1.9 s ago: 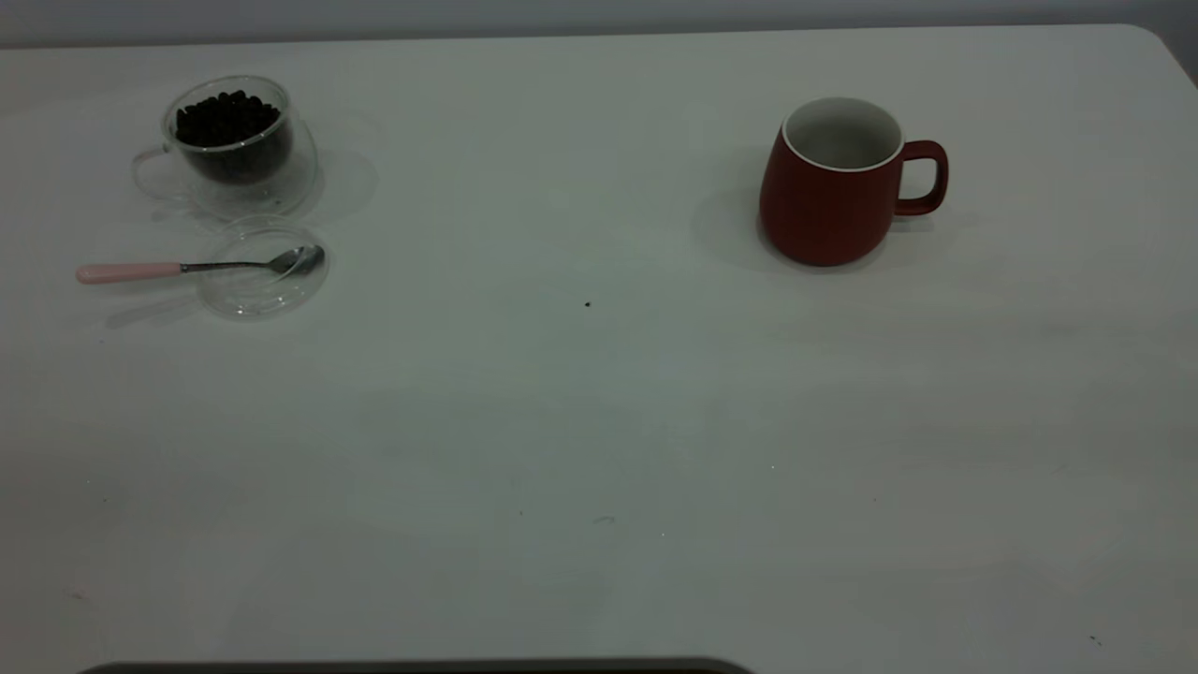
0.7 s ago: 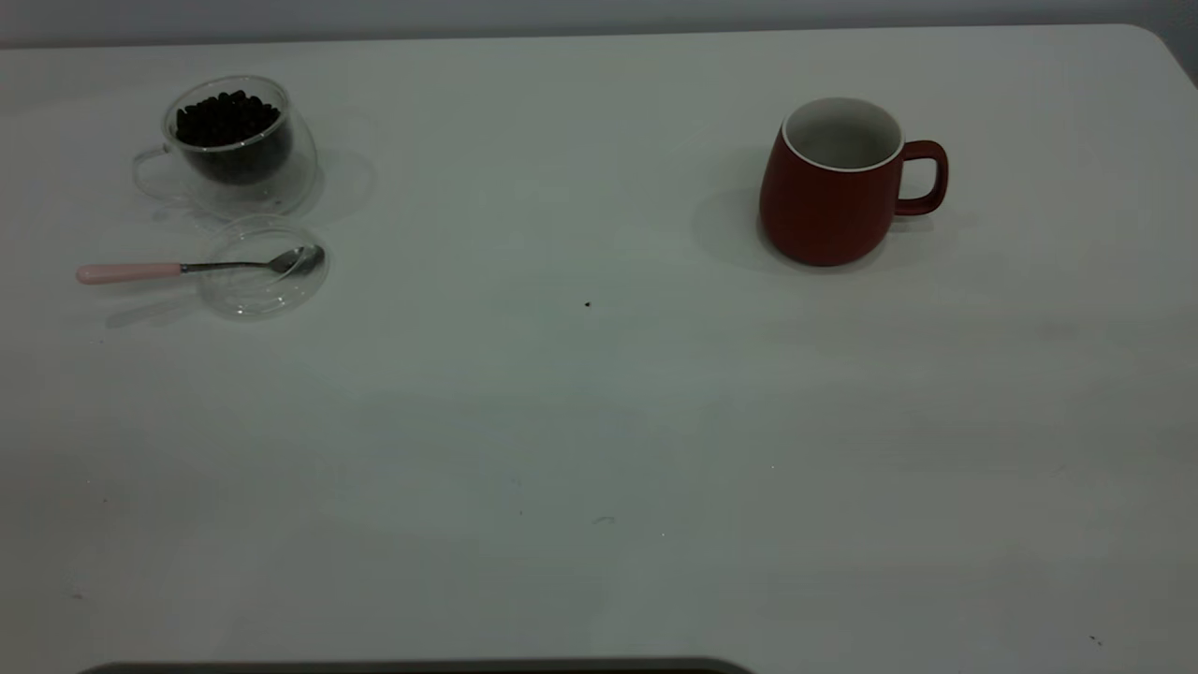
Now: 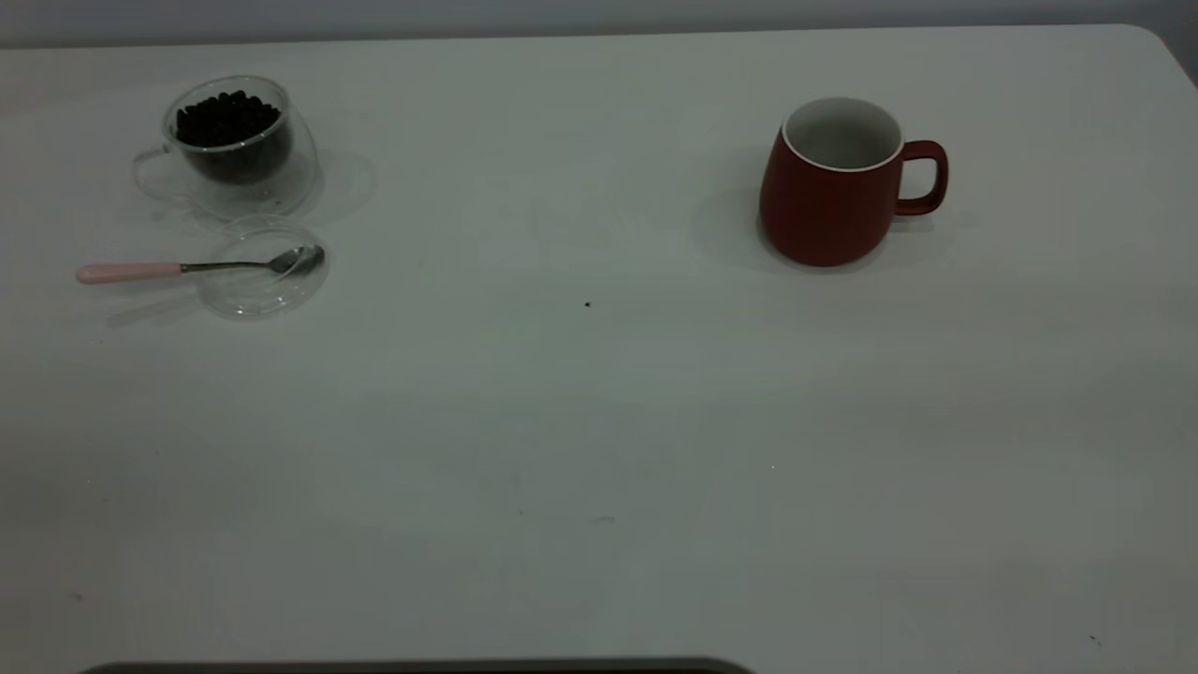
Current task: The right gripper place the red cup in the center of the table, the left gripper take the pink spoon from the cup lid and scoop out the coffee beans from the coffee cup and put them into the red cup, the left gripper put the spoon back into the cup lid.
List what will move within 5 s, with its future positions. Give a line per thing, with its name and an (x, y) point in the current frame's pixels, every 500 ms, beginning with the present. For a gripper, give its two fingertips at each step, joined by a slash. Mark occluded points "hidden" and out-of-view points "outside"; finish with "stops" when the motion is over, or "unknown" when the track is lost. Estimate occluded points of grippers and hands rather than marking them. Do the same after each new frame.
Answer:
red cup: (842, 182) (842, 182) (842, 182) (842, 182) (771, 175) (686, 173) (632, 183) (577, 193) stops
robot's right gripper: outside outside (1071, 89)/(1115, 47) (969, 173)/(976, 114) (868, 213)/(879, 155) (674, 194)/(682, 130) (631, 158)/(646, 103) outside outside outside outside

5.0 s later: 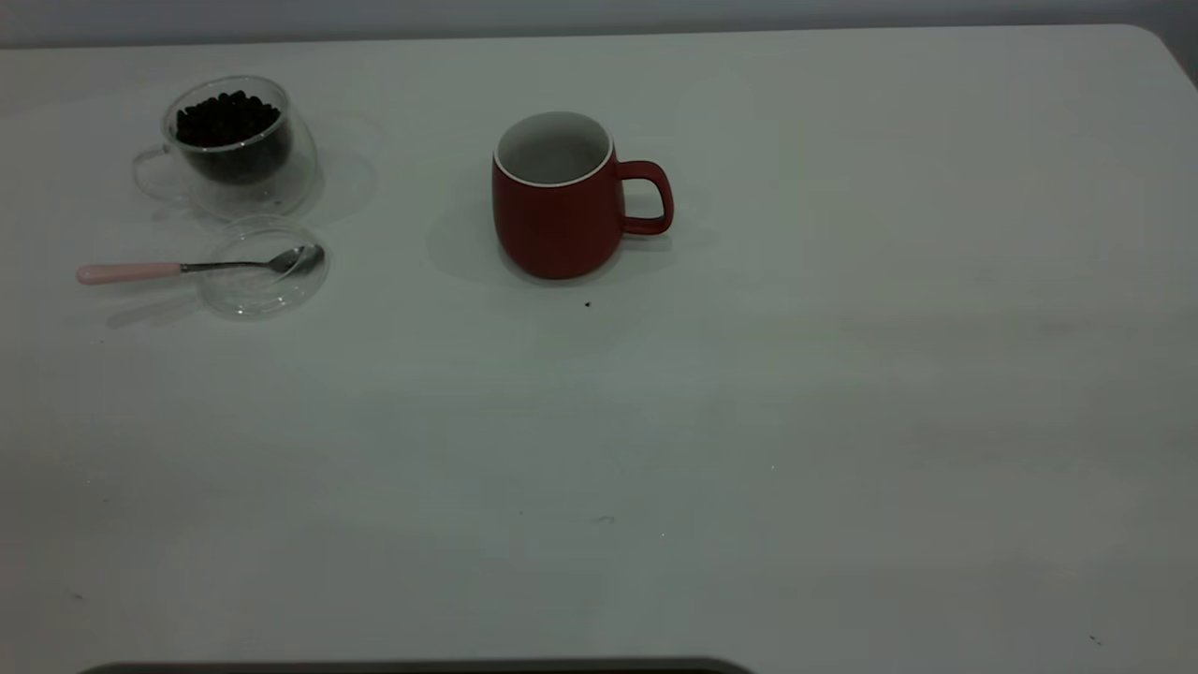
robot's left gripper: outside outside outside outside outside outside outside outside/(6, 231) (87, 297)/(119, 253) (132, 290)/(162, 244) (139, 276)/(160, 241)

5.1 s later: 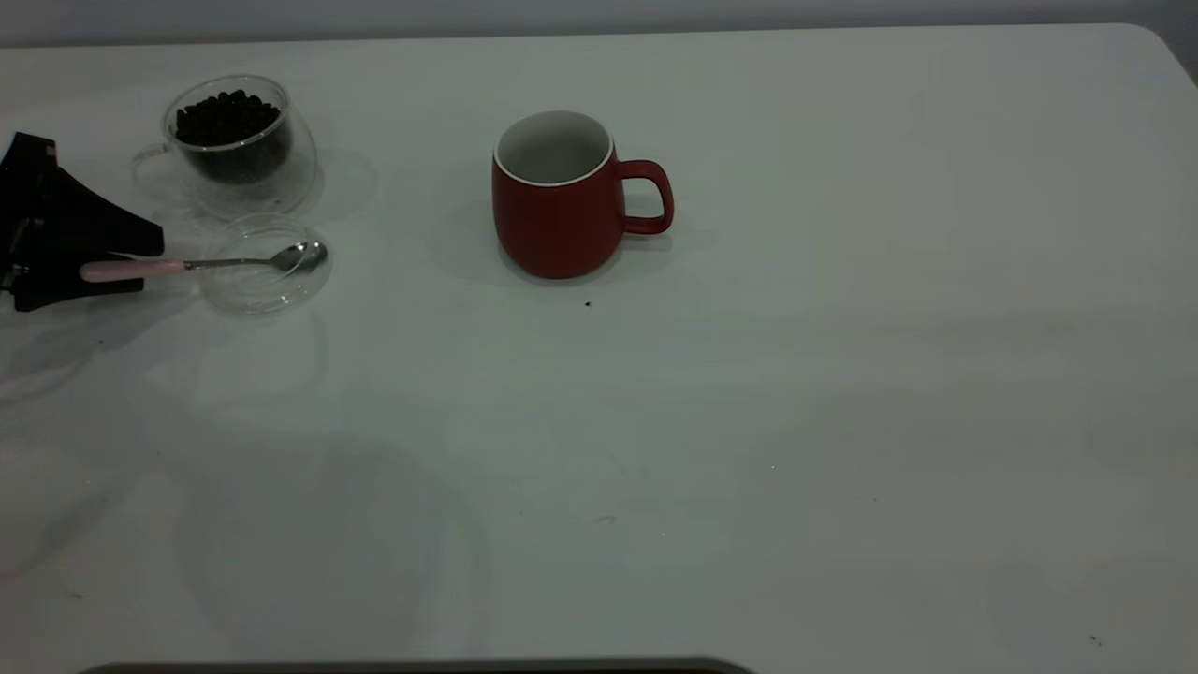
pink-handled spoon: (204, 262) (209, 251) (172, 217) (150, 123) (127, 28) (126, 66) (124, 103) (129, 124) (132, 127) (163, 141) (158, 139)
robot's left gripper: (140, 278)/(160, 243) (151, 257)/(156, 246) (108, 209)/(114, 198) (54, 74)/(57, 61) (26, 12)/outside (31, 92)/(39, 82) (68, 112)/(74, 102) (74, 117)/(80, 108) (76, 123)/(82, 114) (125, 146)/(131, 137) (107, 146)/(112, 136)

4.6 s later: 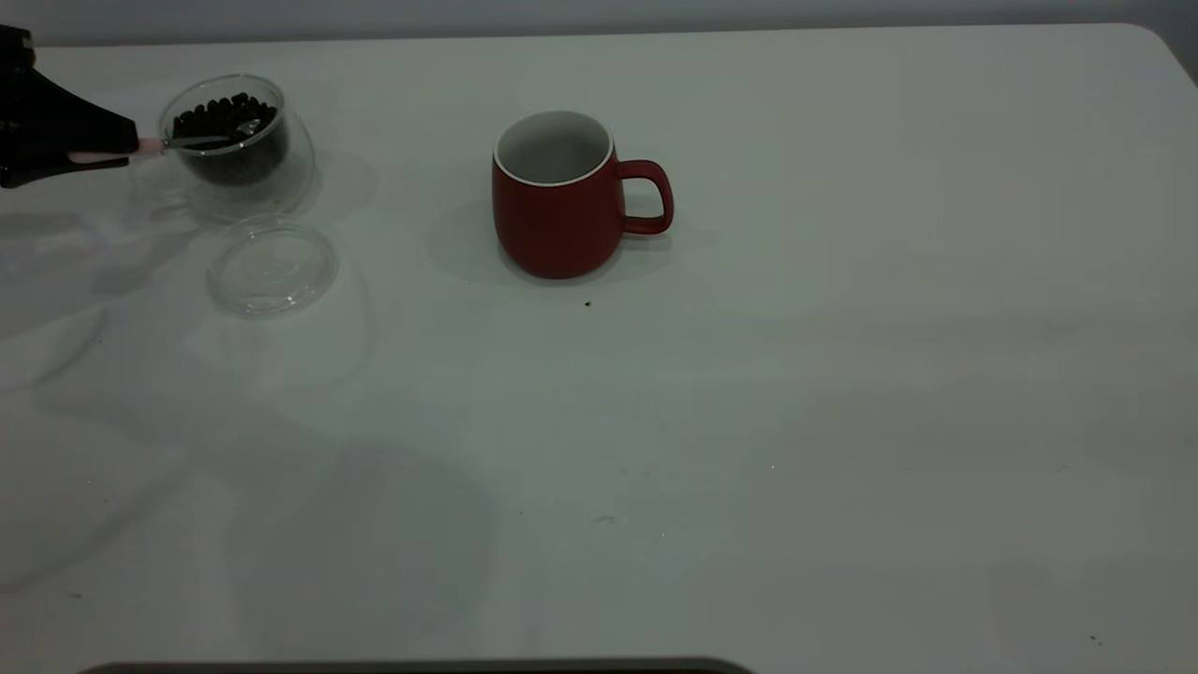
pink-handled spoon: (170, 144) (155, 138) (142, 137) (132, 143) (133, 147) (153, 149) (143, 145) (137, 128) (193, 116) (288, 113) (373, 111)
robot's left gripper: (126, 147)/(132, 138) (96, 145)/(102, 134) (90, 138)/(94, 127) (57, 142)/(60, 130) (67, 157)/(69, 145) (105, 158)/(108, 146) (76, 157)/(79, 144) (80, 142)/(81, 128) (84, 118)/(82, 103) (168, 116)/(167, 101) (343, 118)/(344, 104)

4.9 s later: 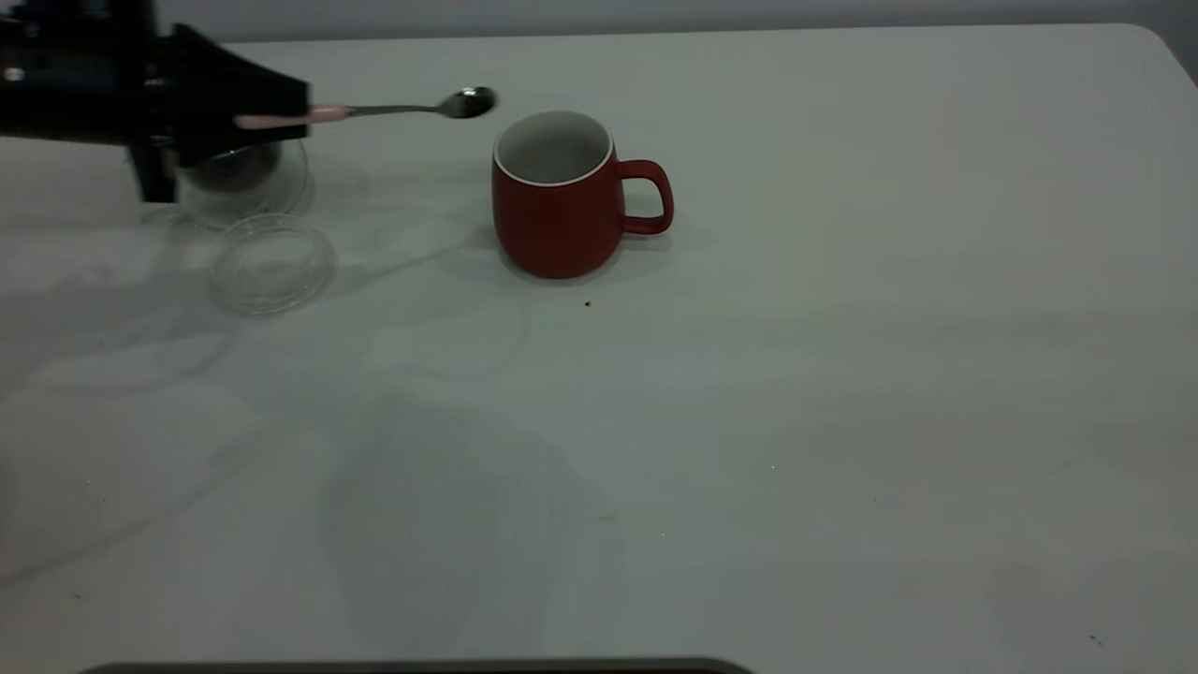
pink-handled spoon: (367, 110) (407, 114) (447, 117) (345, 110) (198, 100) (139, 169) (162, 272) (183, 281) (202, 281) stops
robot's left gripper: (318, 121)/(319, 106) (394, 131)/(398, 119) (415, 114)/(420, 111) (380, 73)/(384, 65) outside (52, 193)/(56, 182) (110, 291)/(114, 280) (110, 285)/(115, 272) (102, 291)/(117, 255) (20, 164)/(32, 124) outside

